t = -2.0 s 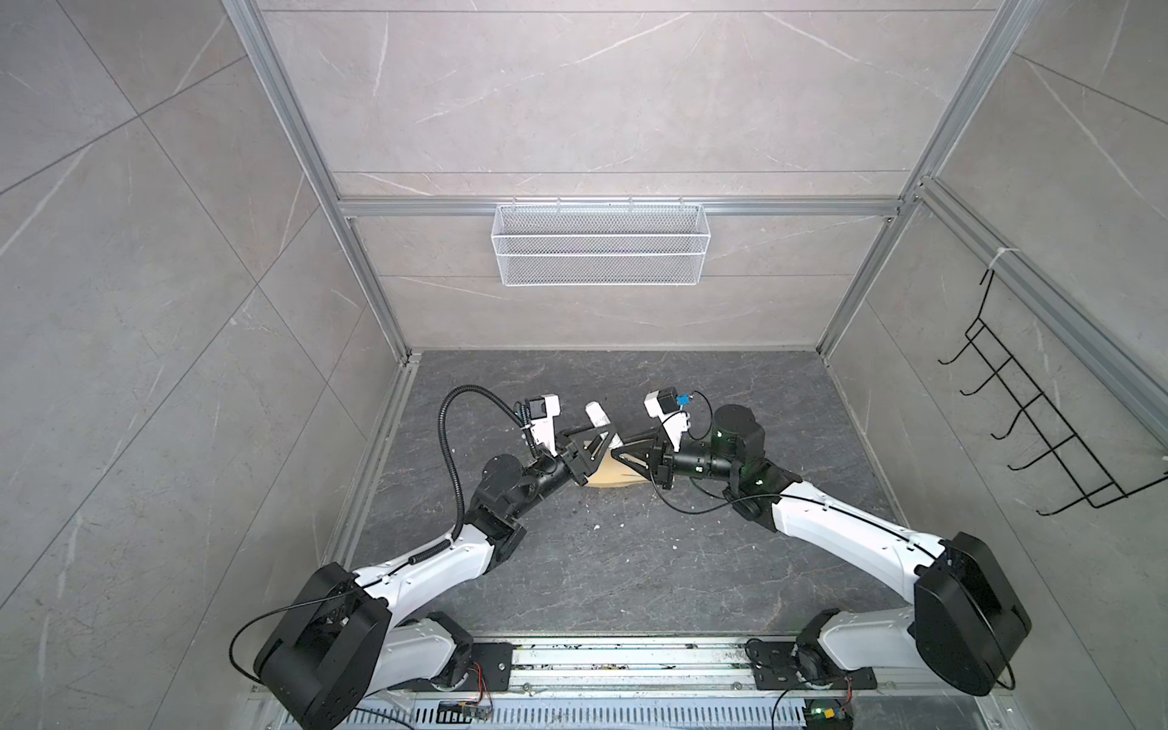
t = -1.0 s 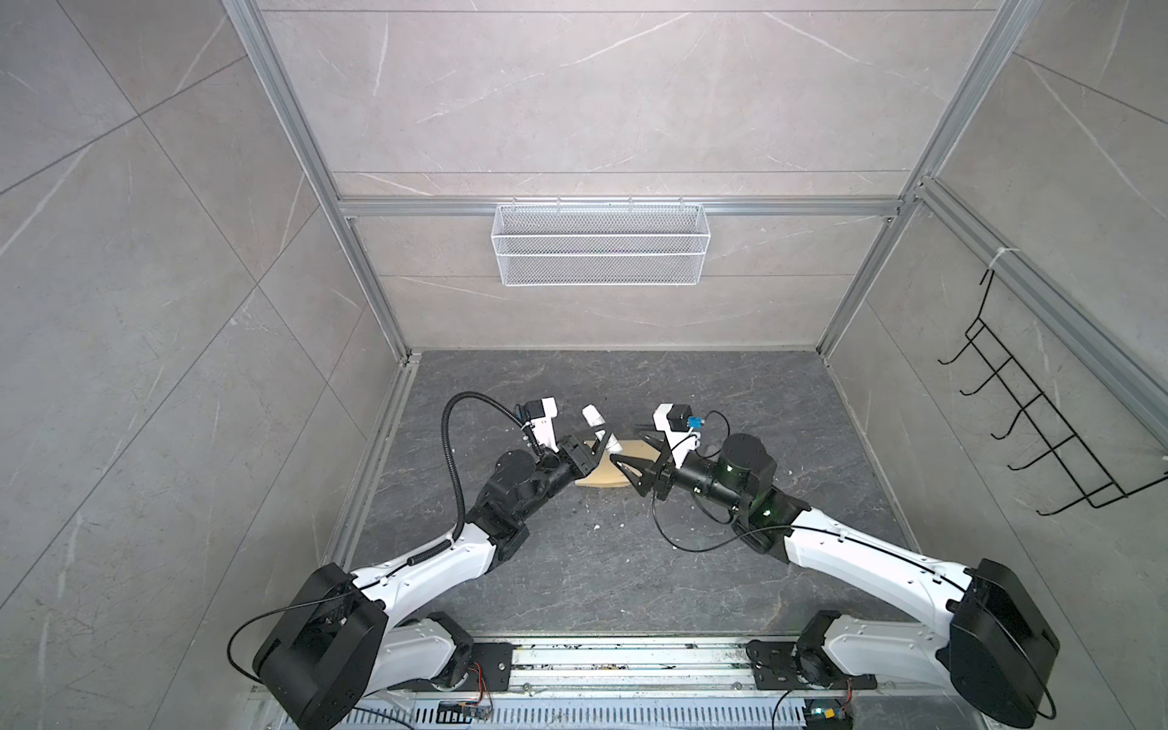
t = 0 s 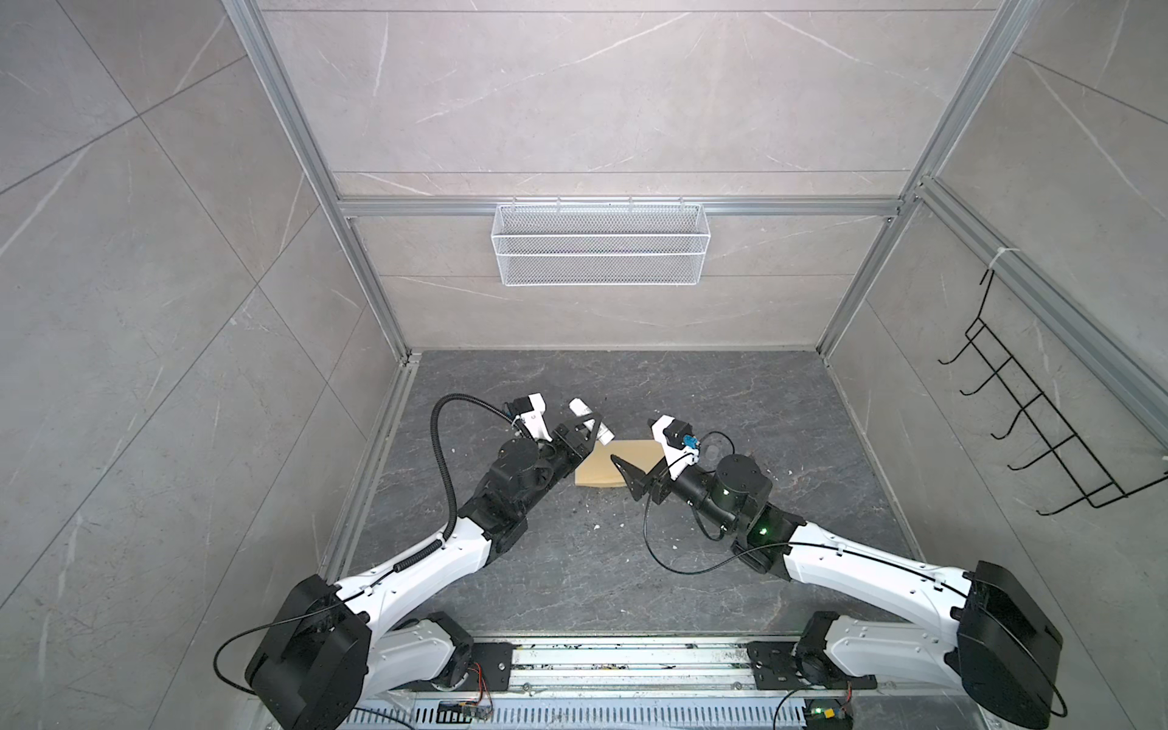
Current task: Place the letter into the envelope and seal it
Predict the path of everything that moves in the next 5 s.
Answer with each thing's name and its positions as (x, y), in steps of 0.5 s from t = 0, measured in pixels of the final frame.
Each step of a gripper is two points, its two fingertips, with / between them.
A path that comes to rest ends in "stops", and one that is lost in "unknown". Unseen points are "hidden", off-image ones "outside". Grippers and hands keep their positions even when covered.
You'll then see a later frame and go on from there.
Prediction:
white glue stick: (591, 422) (590, 423) (588, 425) (589, 425) (591, 424) (591, 422) (591, 420) (617, 423) (650, 427) (671, 435) (692, 443)
robot's left gripper: (594, 422)/(599, 416) (589, 425)/(593, 418) (590, 426)/(593, 418) (592, 426)/(594, 417) (594, 426)/(596, 417) (595, 424)/(597, 416) (595, 424)/(597, 416) (582, 432)/(597, 410) (559, 431)/(599, 434) (615, 470)/(643, 496) (630, 470)/(646, 494)
robot's right gripper: (612, 456)/(647, 422) (610, 458)/(646, 424) (602, 460)/(635, 427) (593, 454)/(619, 430) (588, 440)/(607, 422) (588, 432)/(604, 420) (590, 430)/(599, 421) (607, 430)/(617, 421) (649, 433)/(659, 426) (695, 450)/(706, 445) (706, 451)/(717, 446)

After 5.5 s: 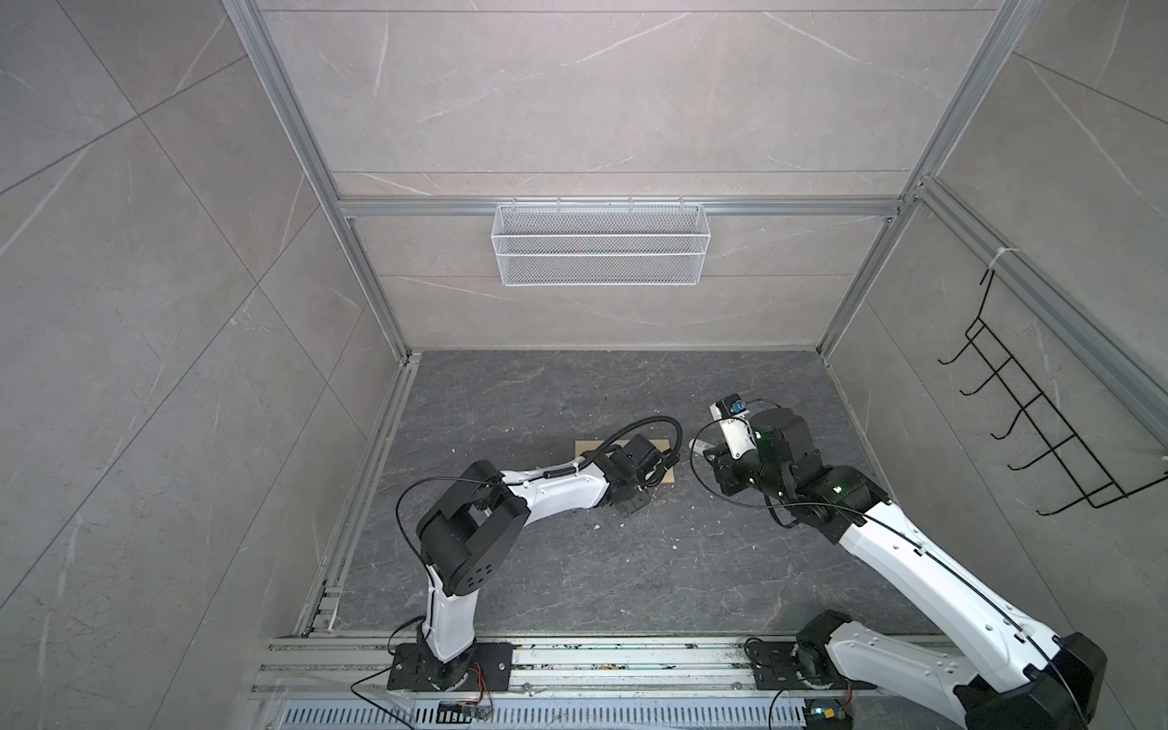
brown envelope: (624, 464) (634, 474) (638, 495) (635, 512) stops
white glue stick: (714, 451) (719, 452) (723, 454) (716, 452) (692, 462) (682, 471) (689, 476) (692, 478) (668, 485) (644, 493) (627, 496)
robot's left gripper: (627, 484)/(633, 494) (632, 492)/(633, 493) (645, 523)/(646, 525) (643, 508)/(662, 524) (612, 489)/(628, 496) (637, 534)/(646, 540) (647, 553)/(655, 559) (649, 521)/(657, 527) (605, 526)/(607, 527) stops
robot's right gripper: (707, 453)/(717, 449) (707, 456)/(718, 451) (718, 457)/(729, 452) (714, 456)/(725, 451) (689, 463)/(699, 458) (680, 476)/(691, 471) (687, 483)/(697, 478) (691, 481)/(702, 476) (662, 501)/(672, 495) (637, 498)/(647, 492) (625, 500)/(635, 494)

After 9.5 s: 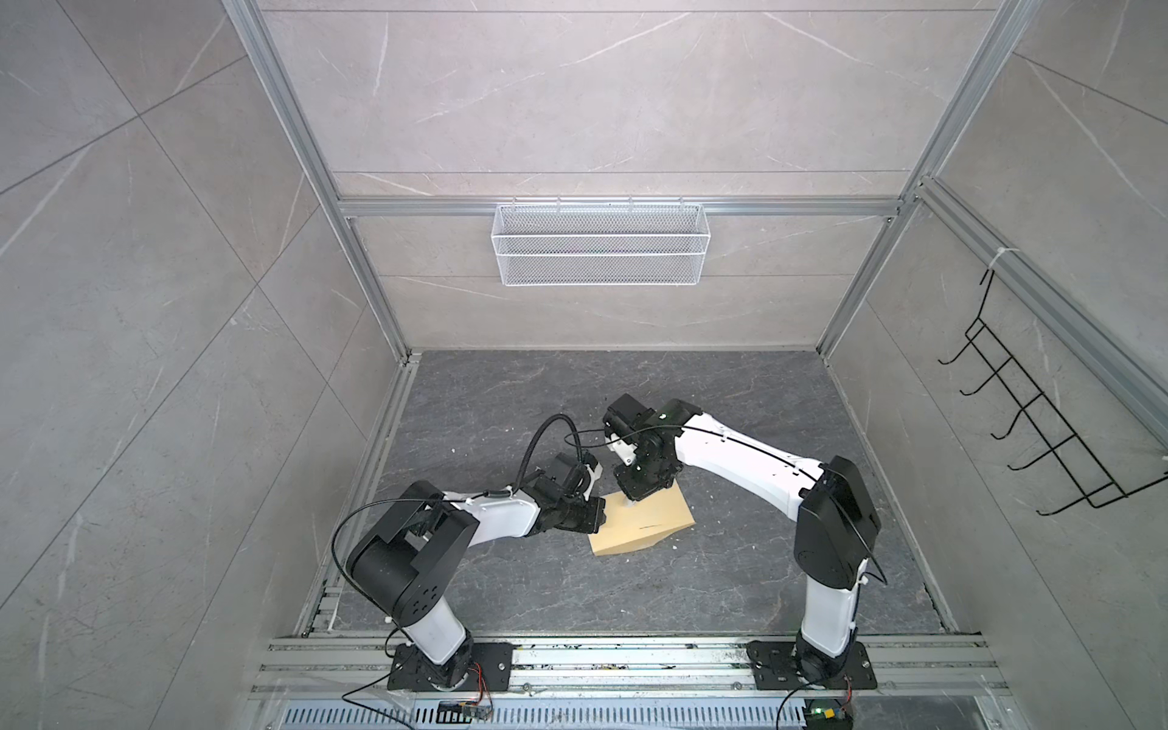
white glue stick: (633, 489) (628, 496) (628, 500) (628, 502) (637, 497) (646, 493) (657, 478) (653, 445) (638, 435) (629, 429) (618, 423)
robot's left gripper: (602, 522)/(604, 522) (602, 522)/(604, 522) (602, 522)/(604, 522) (603, 521)/(604, 521) (604, 521)/(605, 521) (604, 520)/(605, 521) (604, 520)/(605, 521) (595, 510)/(599, 510) (554, 437)/(573, 432) (561, 435)/(575, 416) (574, 428)/(576, 395)
robot's right gripper: (631, 495)/(640, 490) (626, 502)/(636, 497) (625, 508)/(634, 501) (628, 508)/(637, 502) (637, 508)/(646, 501) (652, 505)/(661, 499) (653, 483)/(663, 477) (656, 447)/(665, 446) (641, 433)/(647, 433) (643, 428)/(649, 428) (617, 425)/(627, 422)

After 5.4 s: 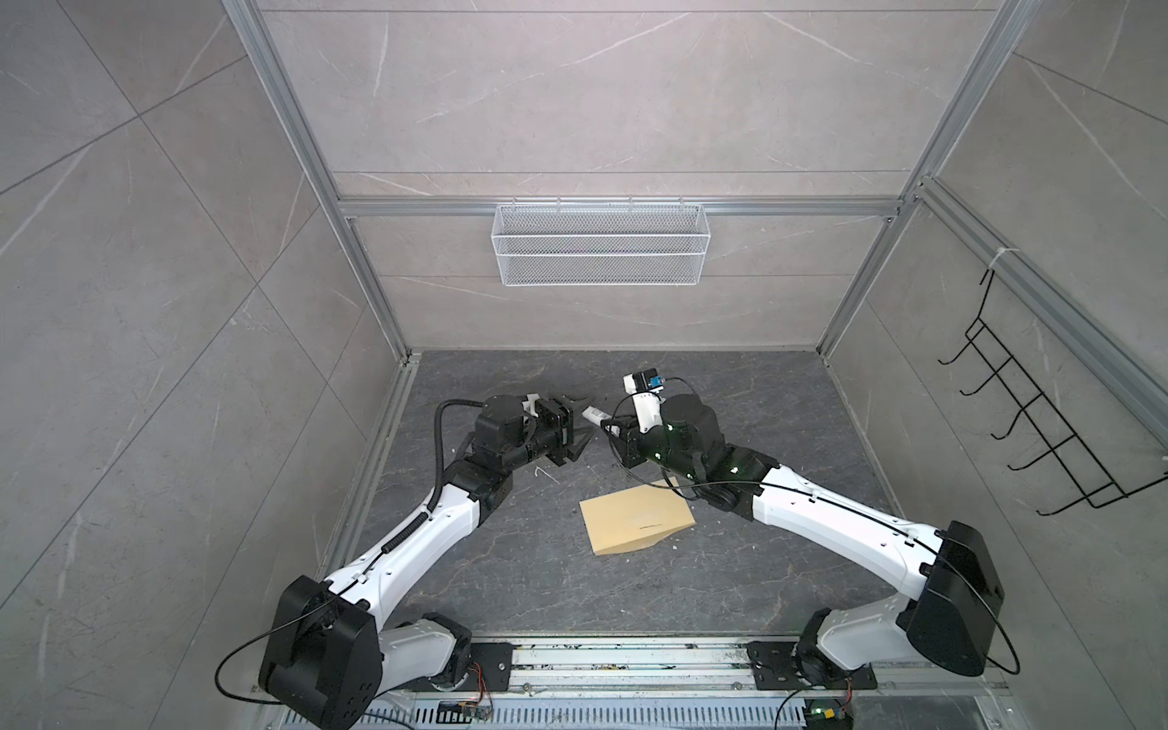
white glue stick: (604, 422) (602, 422) (600, 422) (598, 420) (596, 407) (600, 410) (604, 412) (596, 426) (583, 446) stops
robot's left gripper: (593, 427)/(593, 397) (595, 423)/(595, 405) (598, 421)/(597, 409) (598, 421)/(598, 408) (592, 402)/(597, 396) (602, 399)/(608, 403) (603, 401)/(609, 406) (595, 416)/(602, 423) (583, 436)/(591, 446) stops
robot's right gripper: (603, 423)/(613, 419) (595, 423)/(605, 418) (595, 421)/(605, 417) (592, 423)/(609, 415) (605, 424)/(645, 400) (631, 443)/(664, 423) (632, 450)/(659, 433) (664, 466)/(701, 470) (662, 513)/(697, 538) (654, 526)/(678, 547) (653, 529)/(659, 534)

